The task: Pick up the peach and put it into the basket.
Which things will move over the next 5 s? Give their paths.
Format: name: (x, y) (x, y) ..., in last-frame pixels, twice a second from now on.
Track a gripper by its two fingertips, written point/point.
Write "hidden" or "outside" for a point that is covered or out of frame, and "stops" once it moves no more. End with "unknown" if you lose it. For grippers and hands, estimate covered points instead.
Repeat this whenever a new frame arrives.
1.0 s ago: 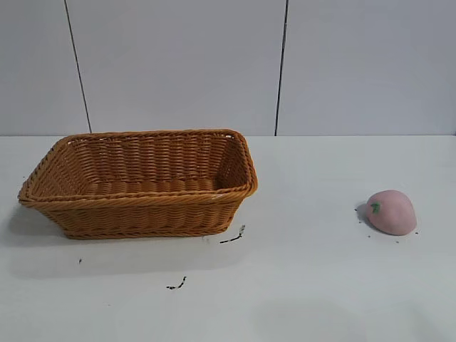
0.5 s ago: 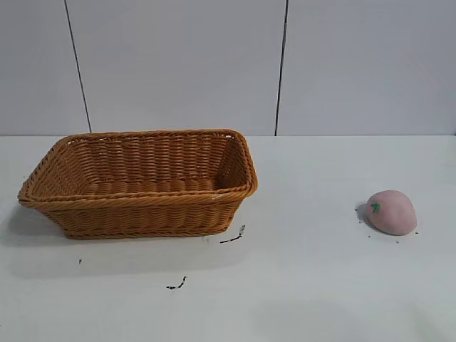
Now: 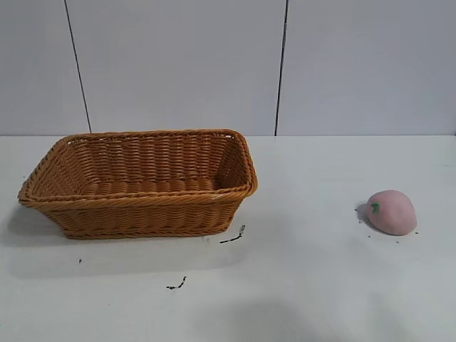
pink peach: (391, 212) (391, 212) (391, 212) (391, 212) (392, 211) (397, 188) (394, 93) (322, 39) (178, 84) (160, 168) (169, 183)
black gripper: outside (447, 110)/(455, 113) (380, 162)/(451, 163) (364, 205)/(429, 206) (367, 214)/(422, 212) (390, 192)/(411, 179) (387, 96)/(410, 82) (316, 42)/(336, 28) (173, 90)/(190, 76) (156, 173)/(170, 160) (132, 169)/(188, 152)

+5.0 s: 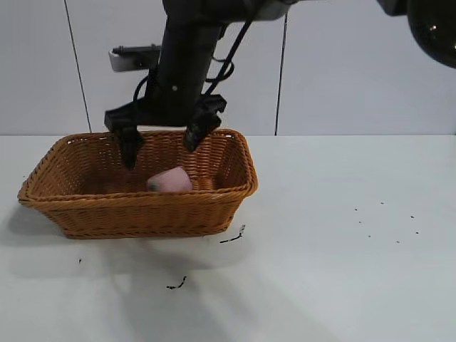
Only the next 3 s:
black gripper: (130, 169)/(190, 151) (201, 63)/(262, 61) (331, 58)/(391, 61) (362, 48)/(429, 52) outside outside outside

